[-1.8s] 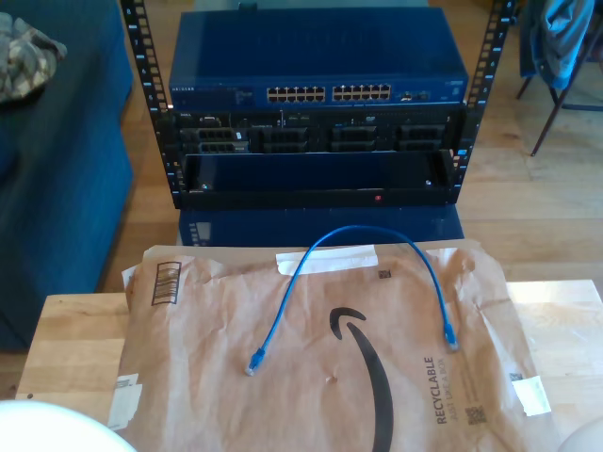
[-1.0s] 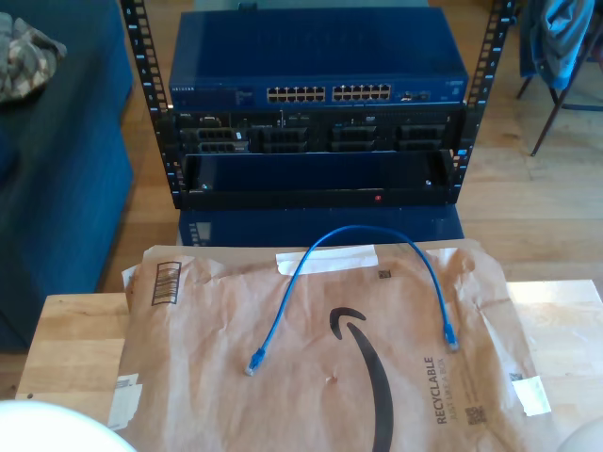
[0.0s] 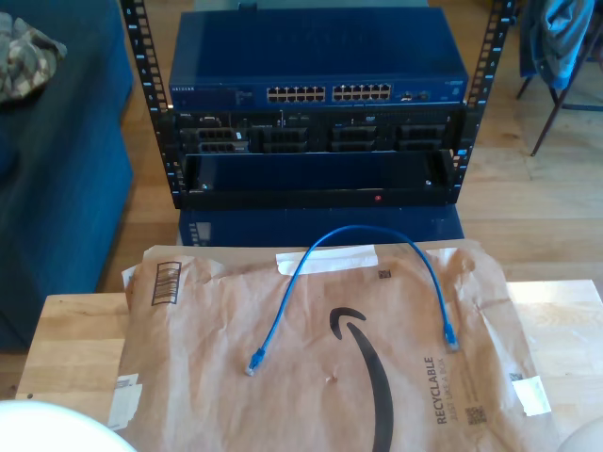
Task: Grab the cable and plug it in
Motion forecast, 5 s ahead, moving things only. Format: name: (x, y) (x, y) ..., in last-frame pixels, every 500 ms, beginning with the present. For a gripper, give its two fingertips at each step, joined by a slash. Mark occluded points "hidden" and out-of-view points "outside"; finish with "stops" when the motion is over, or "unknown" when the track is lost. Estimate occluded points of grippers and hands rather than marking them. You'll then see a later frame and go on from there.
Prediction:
robot's left gripper: outside outside outside outside outside (49, 373)/(73, 313) (50, 375)/(73, 316) (50, 380)/(73, 321) (50, 380)/(73, 321) (52, 385)/(74, 326) (63, 401)/(84, 346)
robot's right gripper: outside outside outside outside outside (399, 210)/(437, 259) (319, 199)/(359, 247) (252, 216)/(307, 249) (255, 261)/(314, 285) (247, 303)/(300, 330) (256, 331)/(303, 362)

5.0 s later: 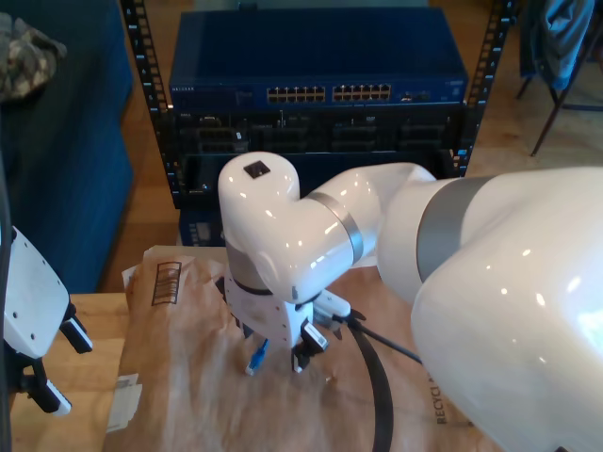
blue ethernet cable: (339, 230) (339, 230) (339, 230) (339, 230) (359, 234) (452, 254) (515, 300) (507, 289) (483, 263) (459, 236) (444, 212)
robot's left gripper: (63, 401)/(84, 346) (65, 402)/(85, 347) (65, 402)/(85, 347) (64, 403)/(85, 348) (65, 403)/(85, 348) (113, 370)/(127, 315) (197, 290)/(202, 234) (222, 262)/(228, 205) (243, 214)/(245, 169) (229, 161)/(232, 145) (236, 105)/(240, 108)
robot's right gripper: (256, 331)/(303, 362) (257, 336)/(300, 369) (257, 337)/(291, 364) (263, 343)/(284, 359) (270, 347)/(275, 352) (318, 280)/(322, 287) (401, 223)/(403, 232) (383, 156)/(383, 166) (366, 149)/(366, 159) (339, 142)/(338, 153) (345, 118)/(344, 129)

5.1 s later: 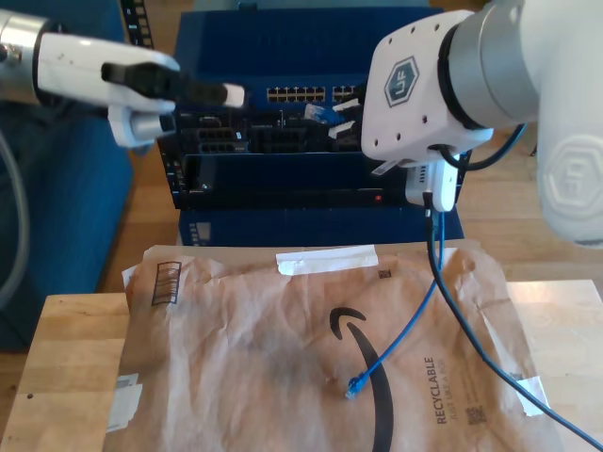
blue ethernet cable: (442, 207) (447, 191) (456, 179) (455, 170) (443, 164) (443, 164) (445, 165) (454, 172) (451, 182) (457, 186) (463, 190)
robot's left gripper: (237, 94)/(241, 99) (280, 84)/(284, 88) (282, 74)/(279, 80) (291, 70)/(284, 74) (292, 75)/(287, 76) (292, 74)/(288, 74) (287, 85)/(283, 85) (279, 98)/(278, 77) (268, 129)/(274, 77) (260, 147)/(270, 89) (262, 139)/(271, 86)
robot's right gripper: (349, 118)/(347, 129) (342, 98)/(340, 109) (346, 91)/(344, 103) (337, 82)/(335, 93) (325, 73)/(323, 85) (325, 73)/(323, 85) (325, 74)/(323, 86) (336, 82)/(335, 94) (314, 114)/(313, 124) (321, 106)/(320, 115) (325, 122)/(325, 131)

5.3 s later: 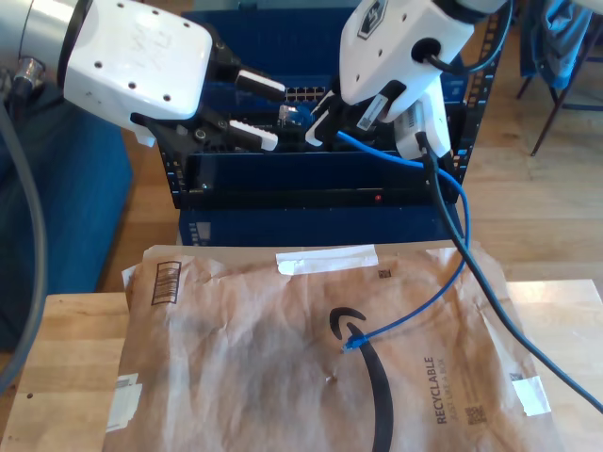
blue ethernet cable: (463, 193) (456, 193) (451, 196) (437, 217) (423, 252) (420, 256) (416, 254) (413, 258) (406, 266) (415, 262) (427, 260)
robot's left gripper: (266, 135)/(272, 95) (276, 137)/(280, 113) (279, 130)/(282, 115) (285, 122)/(286, 113) (271, 116)/(272, 110) (248, 96)/(250, 94) (226, 83)/(231, 83) (212, 90)/(219, 90) (209, 94)/(216, 94) stops
robot's right gripper: (320, 125)/(320, 134) (317, 123)/(317, 132) (317, 124)/(316, 132) (316, 125)/(315, 133) (377, 25)/(384, 102) outside/(426, 69) outside/(316, 117) (250, 19)/(264, 142) (257, 59)/(265, 140) (256, 68)/(260, 124) (255, 72)/(258, 117)

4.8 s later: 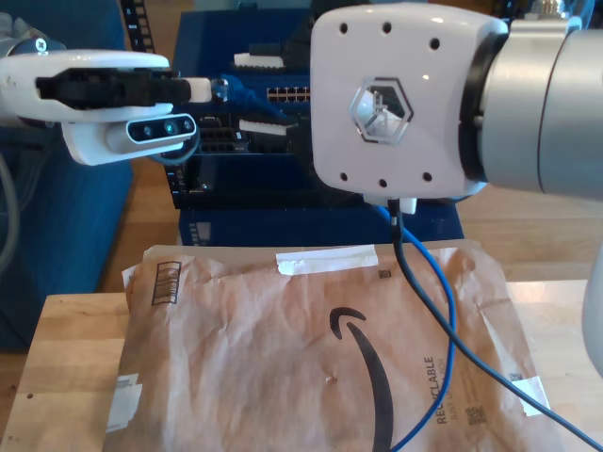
blue ethernet cable: (430, 259) (423, 261) (418, 264) (478, 245) (459, 266) (560, 239) (579, 265) (599, 291) (601, 303) (601, 316) (601, 315)
robot's left gripper: (208, 95)/(216, 95) (209, 97)/(217, 96) (209, 95)/(217, 95) (209, 97)/(217, 96) (195, 95)/(240, 94) (146, 192)/(151, 178) (6, 365)/(19, 324) outside outside outside outside
robot's right gripper: (256, 70)/(259, 119) (250, 81)/(253, 113) (249, 82)/(252, 116) (247, 93)/(248, 107) (247, 104)/(248, 117) (412, 64)/(410, 75) (482, 134)/(480, 142) (504, 157)/(501, 165) (506, 163)/(504, 171) (503, 182)/(502, 190) (503, 194)/(501, 201)

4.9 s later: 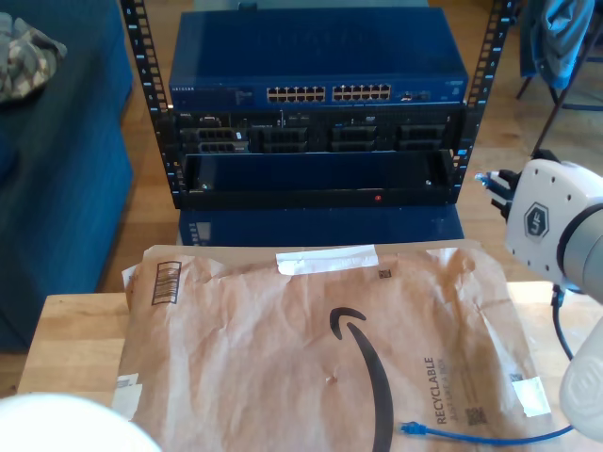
blue ethernet cable: (601, 318) (601, 303) (579, 318) (529, 311) (515, 313) (501, 300) (491, 293) (497, 289) (497, 273) (489, 254) (479, 242)
robot's right gripper: (505, 185)/(503, 193) (497, 169)/(496, 177) (463, 187)/(462, 194) (398, 168)/(397, 176) (385, 179)/(385, 186) (367, 164)/(367, 171) (359, 139)/(359, 146) (370, 141)/(370, 148) (377, 125)/(376, 131) (391, 122)/(390, 127) (392, 108)/(390, 112)

